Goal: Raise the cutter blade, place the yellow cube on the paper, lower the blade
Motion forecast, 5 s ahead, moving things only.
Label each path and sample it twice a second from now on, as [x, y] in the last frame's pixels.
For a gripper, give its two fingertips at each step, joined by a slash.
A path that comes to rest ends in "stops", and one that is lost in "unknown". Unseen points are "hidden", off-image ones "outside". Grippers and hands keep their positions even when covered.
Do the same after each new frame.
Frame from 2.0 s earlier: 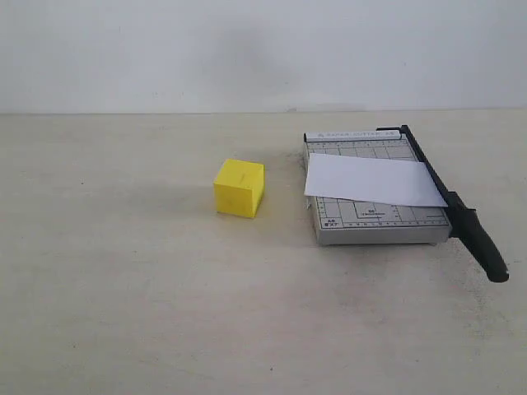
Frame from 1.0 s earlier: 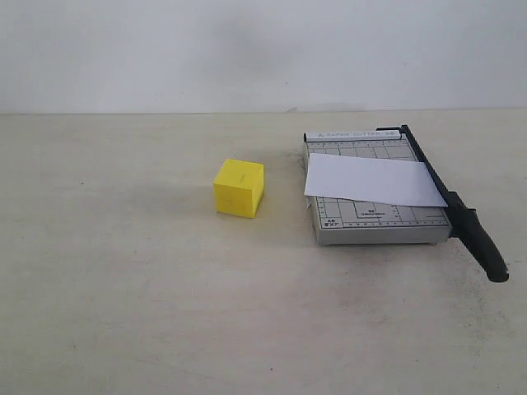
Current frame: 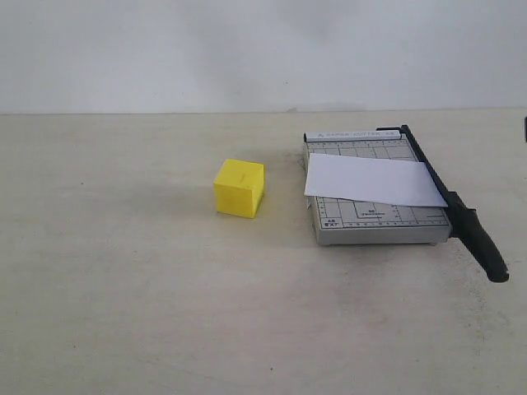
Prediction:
black cutter blade arm: [459, 211] [459, 211] [459, 211] [459, 211] [462, 201] [472, 162] [472, 158] stops
robot's right gripper: outside [501, 171]/outside [498, 214]/outside [499, 238]/outside [504, 235]/[523, 236] outside outside outside outside outside outside

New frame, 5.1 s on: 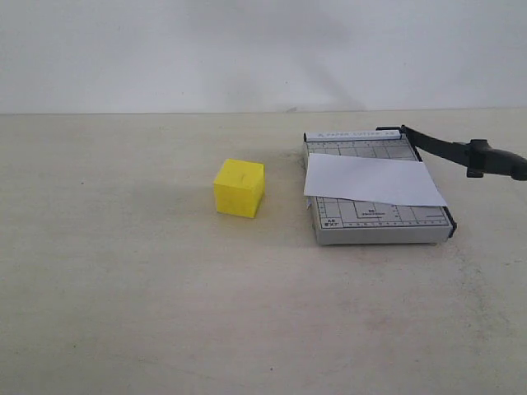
white paper sheet: [372, 179] [372, 179] [372, 179] [375, 176] [387, 177] [406, 181] [403, 177] stops
robot's left gripper: outside [252, 163]/[254, 165] [365, 172]/[367, 173] [367, 191]/[370, 193] [377, 193]/[380, 195] [396, 198]/[399, 200] [401, 181]/[404, 183] [420, 102]/[424, 103] [266, 155]/[269, 156] [197, 159]/[203, 158] [192, 181]/[261, 196]
robot's right gripper: outside outside outside outside outside [520, 218]/[520, 218] [516, 218]/[516, 218] [519, 218]/[519, 218] [523, 218]/[523, 218] [518, 218]/[518, 218] [518, 218]/[518, 218]

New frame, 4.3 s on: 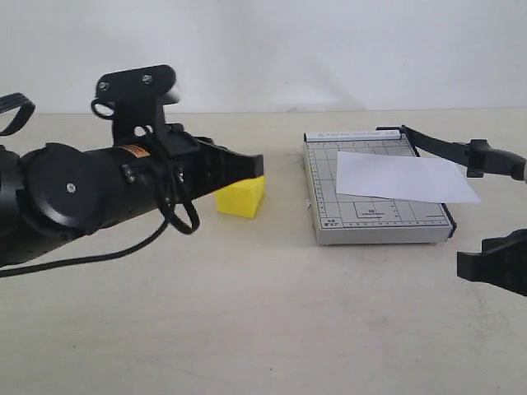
yellow cube: [239, 188] [239, 188] [239, 188] [240, 188] [245, 189] [268, 173] [315, 156] [383, 143] [396, 159] [399, 170] [400, 169]
robot's left gripper: [225, 157]/[228, 157] [191, 188]/[255, 204] [222, 165]/[287, 184] [232, 167]/[291, 186] [241, 176]/[278, 189] [263, 142]/[301, 160] [314, 139]/[353, 160] [389, 119]/[430, 135] [403, 131]/[439, 155] [399, 153]/[433, 178] [391, 150]/[441, 185]

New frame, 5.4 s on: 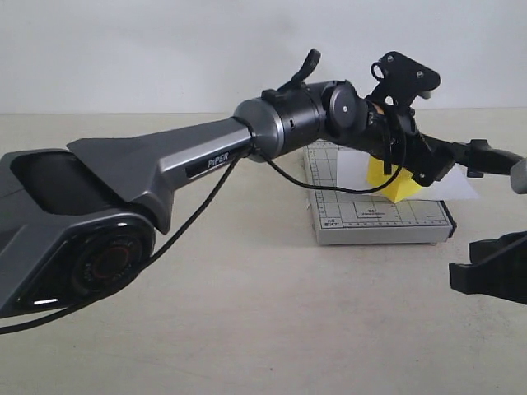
robot's left gripper: [399, 126]/[454, 164] [401, 90]/[423, 103] [348, 125]/[350, 126] [88, 93]/[92, 93] outside outside outside outside stops
robot's right gripper: [509, 219]/[509, 219] [507, 220]/[507, 220] [504, 220]/[505, 220] [504, 220]/[504, 220] [504, 220]/[504, 220] [512, 199]/[512, 199] outside outside outside outside outside

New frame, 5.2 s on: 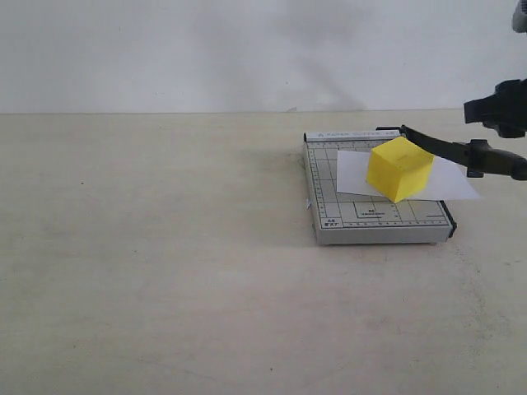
black cutter blade arm: [471, 156] [471, 156] [463, 194] [459, 211] stops
robot's right gripper: [525, 97]/outside outside [512, 168]/[521, 169] [505, 188]/[513, 188] outside outside outside outside outside outside outside

